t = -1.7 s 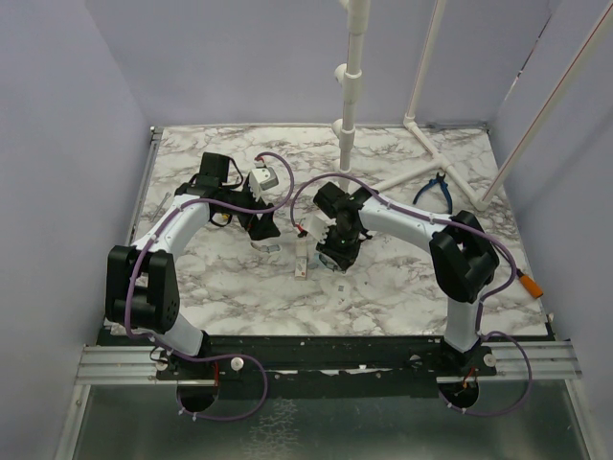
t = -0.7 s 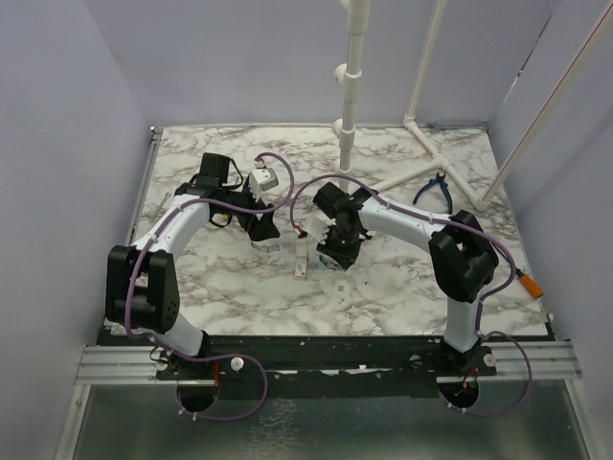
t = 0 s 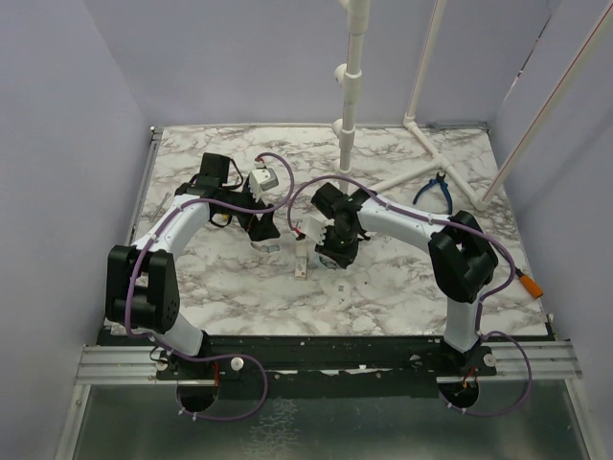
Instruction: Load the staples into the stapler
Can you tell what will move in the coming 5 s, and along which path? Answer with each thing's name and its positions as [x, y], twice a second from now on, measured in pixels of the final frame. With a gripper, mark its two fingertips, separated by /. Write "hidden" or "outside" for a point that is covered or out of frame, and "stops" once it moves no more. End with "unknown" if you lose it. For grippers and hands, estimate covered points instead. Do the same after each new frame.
robot's left gripper: [268, 211]/[280, 233] [268, 211]/[280, 234] [268, 212]/[280, 234] [268, 212]/[280, 235] [276, 209]/[286, 229] [275, 201]/[289, 221] [271, 193]/[288, 213] [269, 188]/[286, 208] [268, 189]/[286, 208] [263, 188]/[283, 206] [249, 181]/[272, 196]
robot's right gripper: [343, 266]/[343, 262] [343, 266]/[343, 262] [342, 264]/[342, 261] [339, 263]/[339, 260] [337, 243]/[337, 239] [363, 252]/[364, 249] [372, 275]/[373, 270] [373, 273]/[374, 263] [373, 272]/[373, 266] [374, 270]/[374, 268] [360, 254]/[360, 251]

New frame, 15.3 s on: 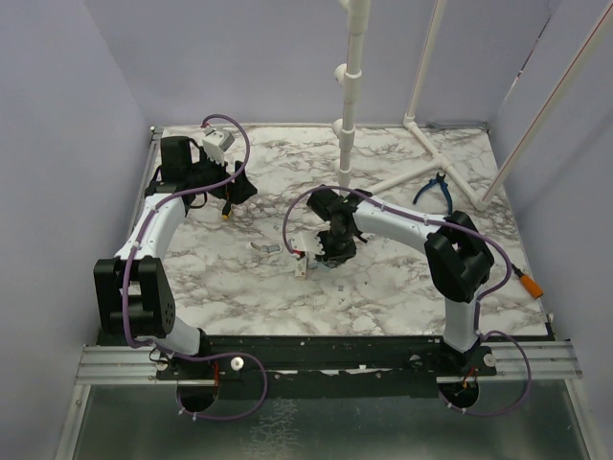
robot's left gripper: [233, 178]/[256, 189] [233, 178]/[256, 189] [232, 178]/[255, 189] [232, 178]/[255, 189] [232, 178]/[255, 188] [231, 177]/[255, 188] [231, 177]/[255, 188] [231, 178]/[255, 188] [242, 185]/[262, 196] [284, 201]/[293, 219] [312, 220]/[313, 237]
robot's right gripper: [340, 261]/[339, 259] [340, 260]/[339, 257] [341, 261]/[340, 258] [342, 262]/[341, 260] [342, 262]/[341, 260] [342, 262]/[341, 260] [342, 262]/[341, 259] [340, 259]/[339, 256] [345, 253]/[344, 250] [350, 246]/[350, 244] [352, 241]/[352, 238]

